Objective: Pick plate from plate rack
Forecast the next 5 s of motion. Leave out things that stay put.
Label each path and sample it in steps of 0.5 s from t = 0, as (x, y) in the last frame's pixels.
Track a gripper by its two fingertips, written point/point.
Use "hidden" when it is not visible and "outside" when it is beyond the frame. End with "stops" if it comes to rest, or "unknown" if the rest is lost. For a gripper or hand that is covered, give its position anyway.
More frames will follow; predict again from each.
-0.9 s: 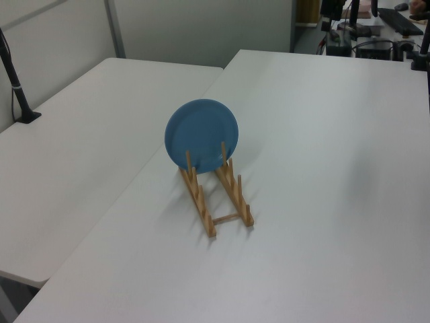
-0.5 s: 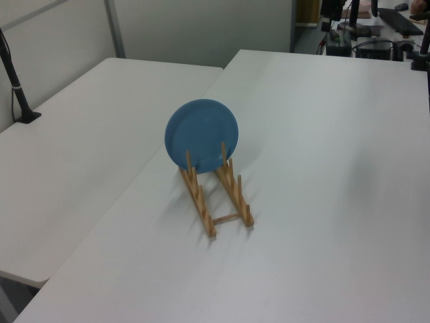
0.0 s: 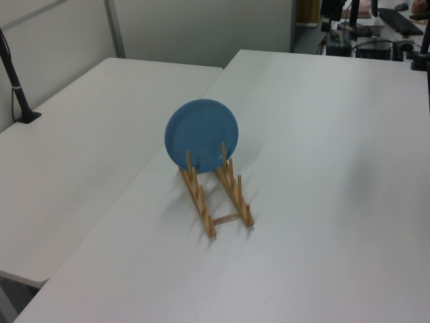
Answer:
blue plate: (202, 136) (202, 136) (202, 136) (202, 136) (202, 136) (202, 136) (202, 136) (202, 136) (202, 136) (202, 135) (191, 130)
gripper: (336, 21)/(326, 31) (336, 21)/(326, 32) (331, 26)/(326, 37) (302, 18)/(299, 33) (272, 28)/(266, 45) (246, 49)/(234, 68) (230, 82)/(216, 102) (227, 88)/(212, 107) (223, 97)/(213, 112) (219, 96)/(211, 105) (214, 102)/(212, 105)

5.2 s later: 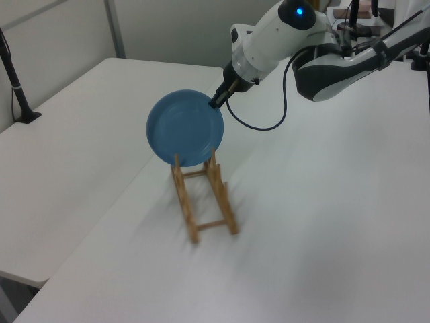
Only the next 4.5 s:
blue plate: (185, 128) (187, 113) (200, 89) (246, 80) (308, 84) (330, 106) (330, 128) (329, 138) stops
wooden plate rack: (200, 182) (208, 188) stops
gripper: (214, 103)/(212, 104) (211, 88)/(210, 89) (221, 64)/(220, 65) (261, 55)/(260, 56) (312, 58)/(312, 59) (332, 81)/(332, 81) (327, 111)/(327, 111) (328, 118)/(328, 119) (324, 105)/(325, 115) (329, 60)/(318, 69)

